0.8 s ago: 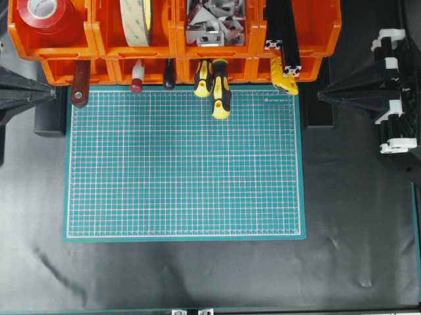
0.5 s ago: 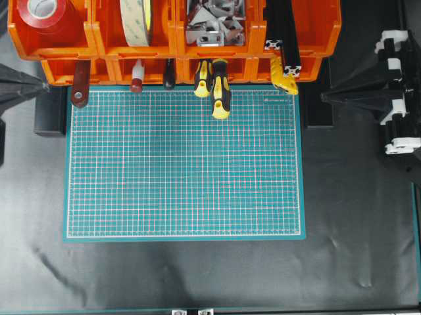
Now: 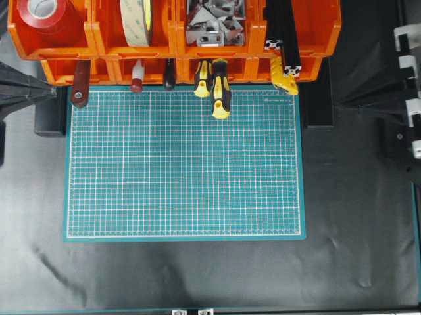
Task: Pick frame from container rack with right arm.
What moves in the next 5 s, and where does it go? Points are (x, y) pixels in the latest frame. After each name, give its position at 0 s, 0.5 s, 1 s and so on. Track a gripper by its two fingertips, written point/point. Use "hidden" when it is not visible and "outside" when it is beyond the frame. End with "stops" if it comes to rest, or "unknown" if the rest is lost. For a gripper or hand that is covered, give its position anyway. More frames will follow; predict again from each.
black aluminum extrusion frame: (287, 34) (287, 34) (287, 34) (287, 34) (287, 34) (287, 34) (287, 34) (287, 34) (294, 34) (301, 57) (289, 111)
robot's right gripper: (343, 107)/(342, 100) (348, 107)/(347, 99) (324, 92)/(325, 83) (329, 81)/(332, 73) (316, 103)/(332, 52) (287, 110)/(303, 69) (274, 81)/(288, 40) (270, 75)/(281, 36) (278, 69)/(285, 44) (309, 67)/(318, 52) (306, 129)/(314, 117)

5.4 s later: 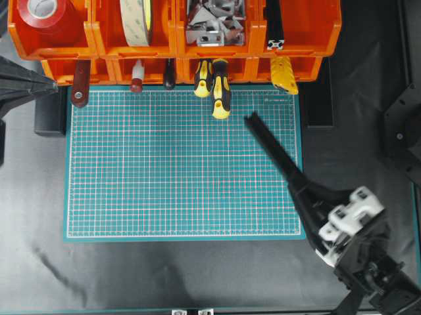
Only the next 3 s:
black aluminum extrusion frame: (280, 156) (248, 168) (205, 160) (213, 171) (219, 175) stops
robot's left gripper: (46, 73)/(45, 79) (46, 73)/(45, 79) (35, 69)/(35, 76) (37, 71)/(36, 78) (35, 72)/(34, 78) stops
robot's right gripper: (289, 195)/(289, 185) (261, 201)/(253, 193) (210, 181)/(200, 172) (215, 192)/(206, 182) (234, 208)/(214, 183) (229, 214)/(213, 179) (243, 210)/(235, 170)

